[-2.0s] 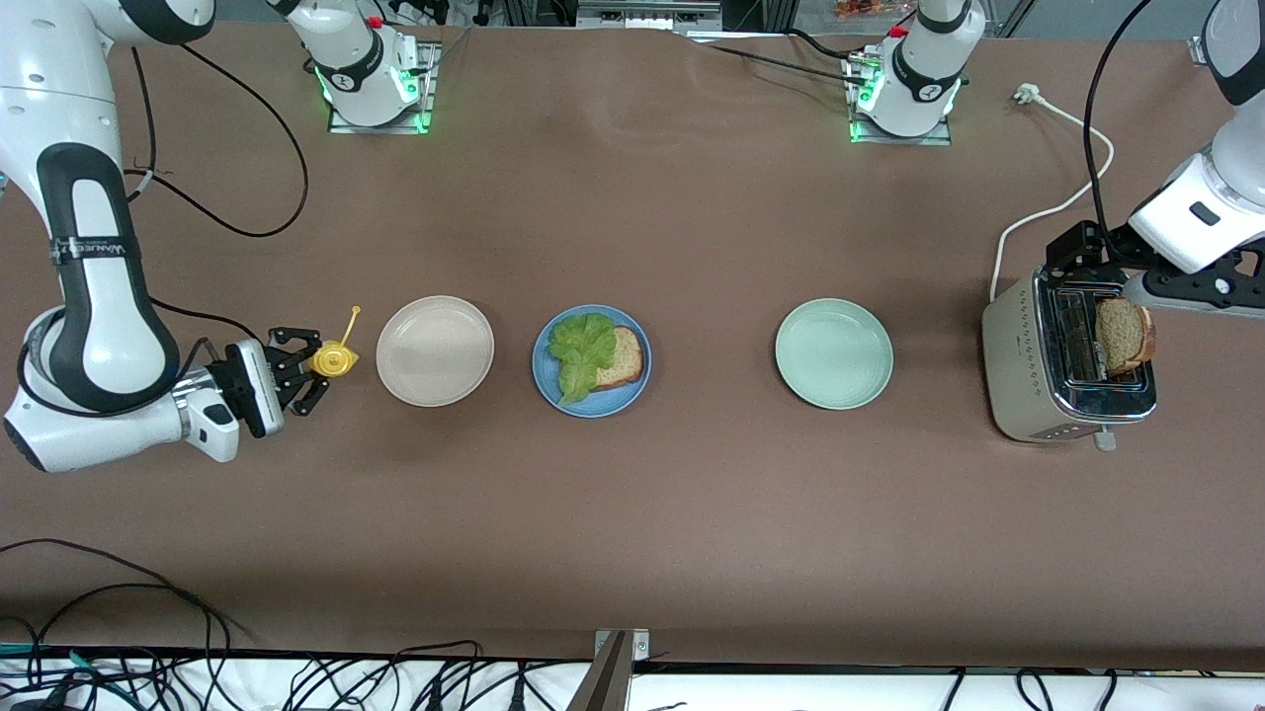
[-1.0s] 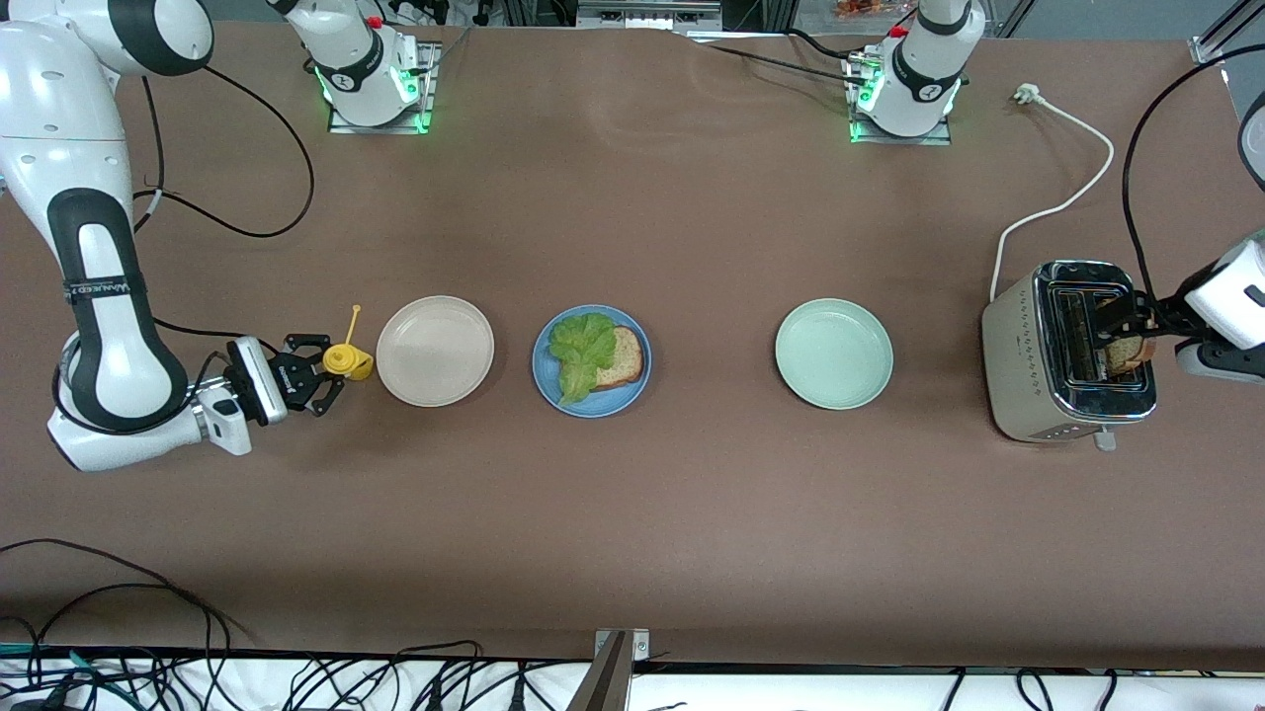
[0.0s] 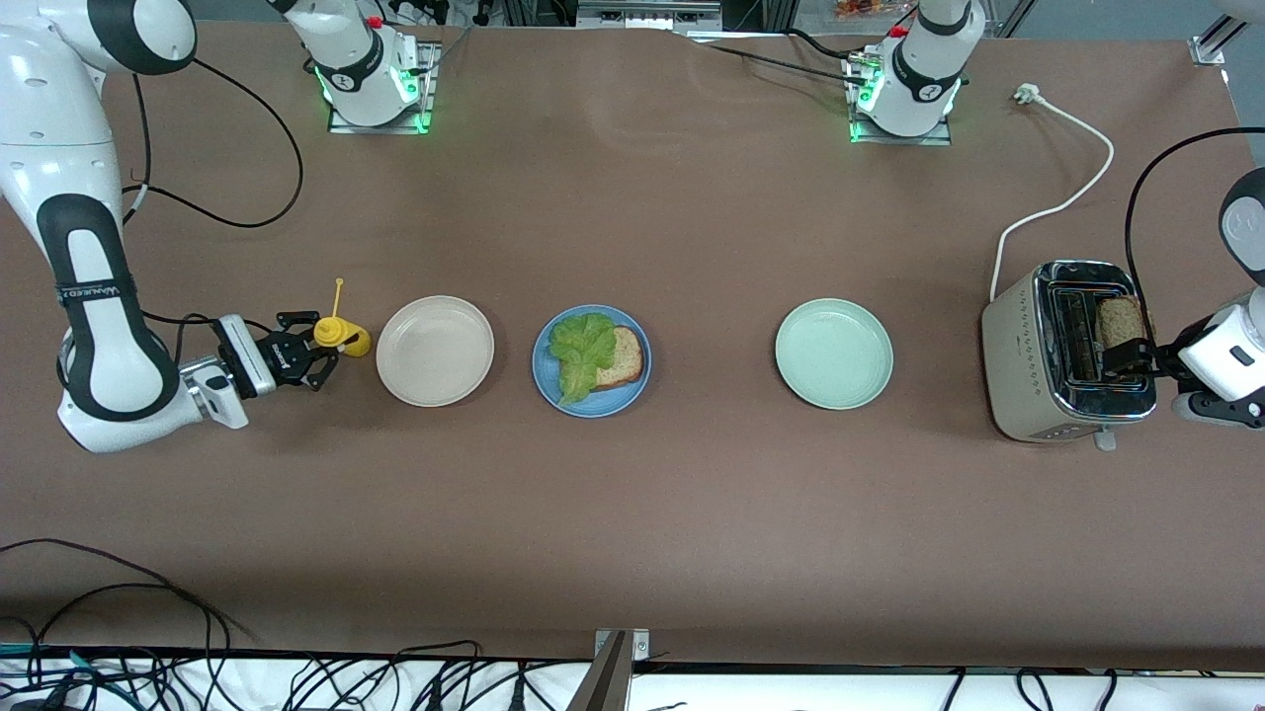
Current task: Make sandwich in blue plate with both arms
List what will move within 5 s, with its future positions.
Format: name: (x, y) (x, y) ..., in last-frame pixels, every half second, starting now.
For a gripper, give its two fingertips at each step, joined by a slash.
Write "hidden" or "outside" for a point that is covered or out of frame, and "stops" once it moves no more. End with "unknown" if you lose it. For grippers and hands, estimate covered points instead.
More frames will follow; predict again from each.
toasted bread slice: (1121, 336) (1121, 336) (1121, 336) (1121, 336) (1121, 336) (1125, 337) (1136, 339) (1160, 344) (1149, 351) (1032, 348) (868, 334)
robot's left gripper: (1106, 377)/(1177, 388) (1112, 365)/(1179, 381) (1107, 354)/(1170, 372) (1103, 348)/(1161, 368) (1124, 344)/(1160, 357) (1130, 343)/(1138, 346) (1159, 349)/(1168, 352) (1212, 354)/(1220, 357) (1199, 351)/(1207, 355) (1061, 351)/(1068, 355) (865, 336)/(870, 339)
robot's right gripper: (357, 334)/(353, 327) (358, 347)/(341, 315) (323, 352)/(301, 305) (274, 355)/(255, 303) (234, 347)/(227, 293) (200, 335)/(226, 288) (200, 310)/(259, 287) (212, 290)/(278, 291) (138, 235)/(210, 240) (110, 211)/(186, 216) (92, 230)/(169, 234)

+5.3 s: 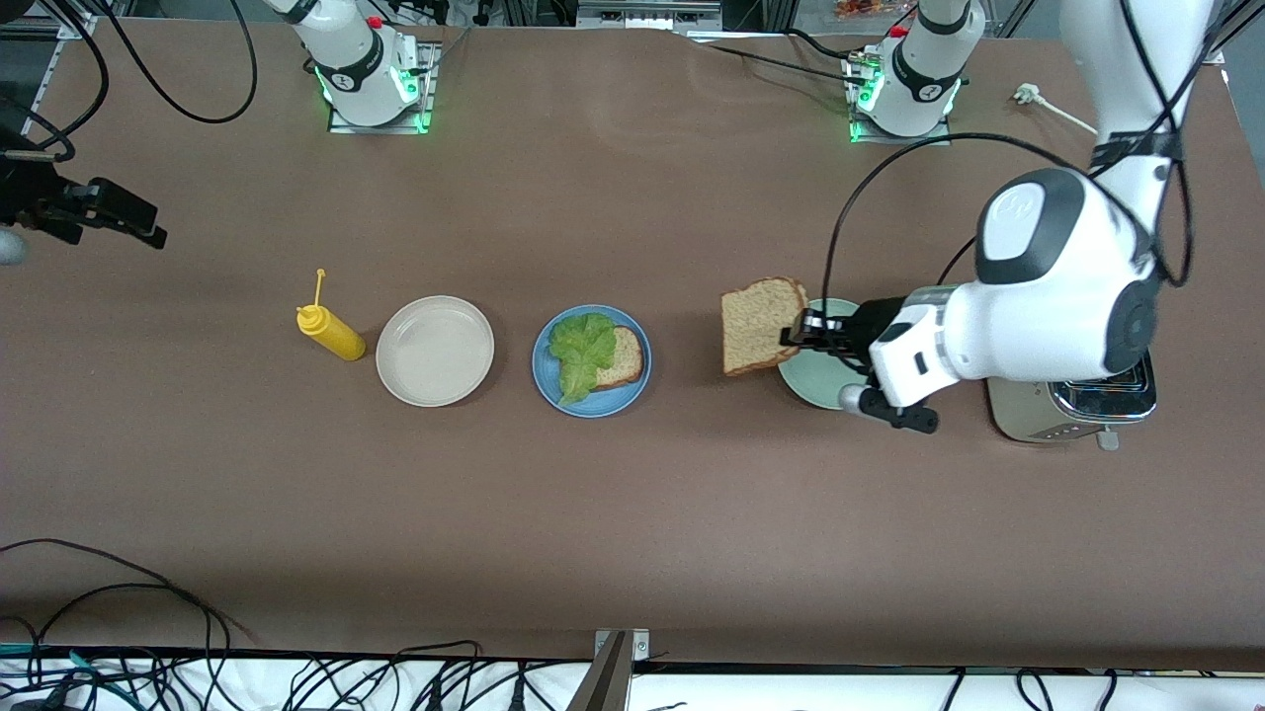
toasted bread slice: (763, 326) (654, 320) (597, 320) (582, 328) (583, 337) (589, 343) (601, 349) stops
robot's left gripper: (781, 335)/(786, 337) (669, 334)/(674, 335) (616, 332)/(621, 333) (597, 338)/(602, 338) (600, 352)/(604, 352) (597, 351)/(611, 353) (601, 353)/(643, 363) (636, 354)/(684, 368) (704, 334)/(764, 353) (821, 303)/(893, 314) (907, 272)/(988, 274)
robot's right gripper: (81, 238)/(159, 242) (79, 273)/(156, 278) (81, 277)/(166, 281) (82, 278)/(167, 282) (82, 279)/(167, 282) (80, 279)/(165, 283) (78, 279)/(163, 283) (78, 279)/(163, 283) (77, 279)/(162, 283) (87, 274)/(166, 279) (85, 273)/(163, 278)

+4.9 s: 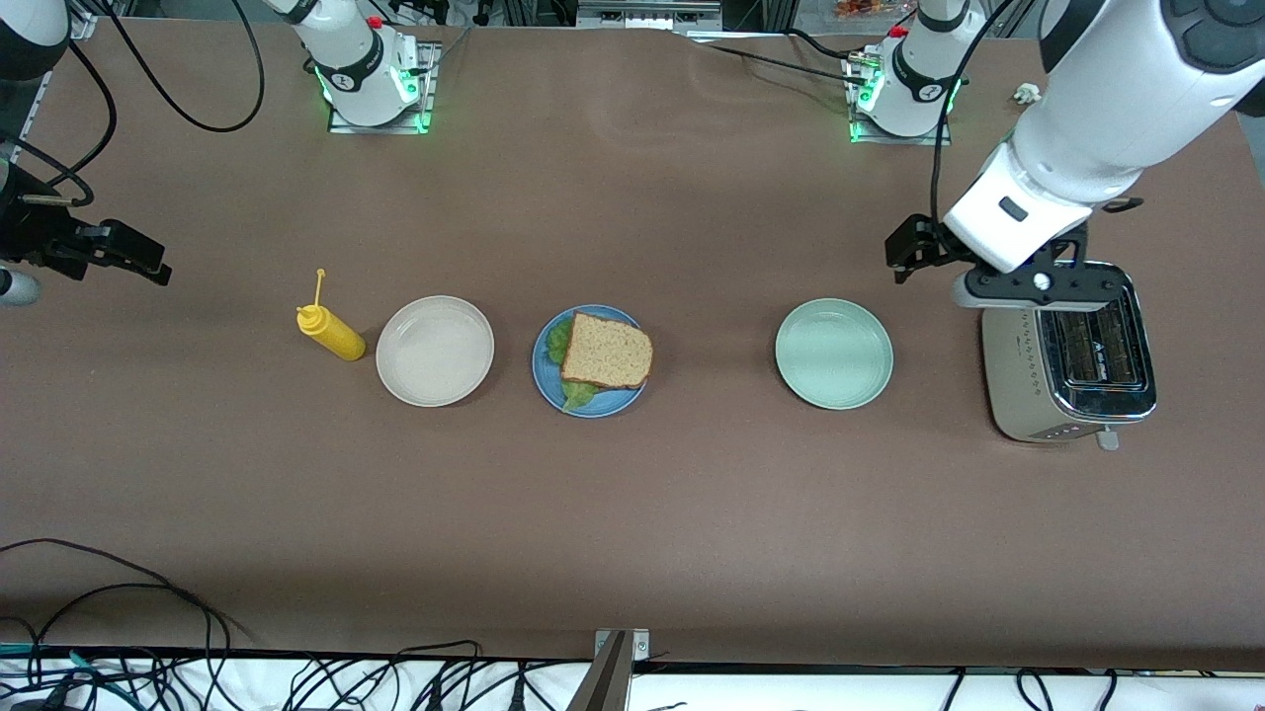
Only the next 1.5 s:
robot's left gripper: (901, 274)/(981, 277) (983, 276)/(1067, 284) (1031, 281)/(1114, 289) (1031, 261)/(1113, 268)

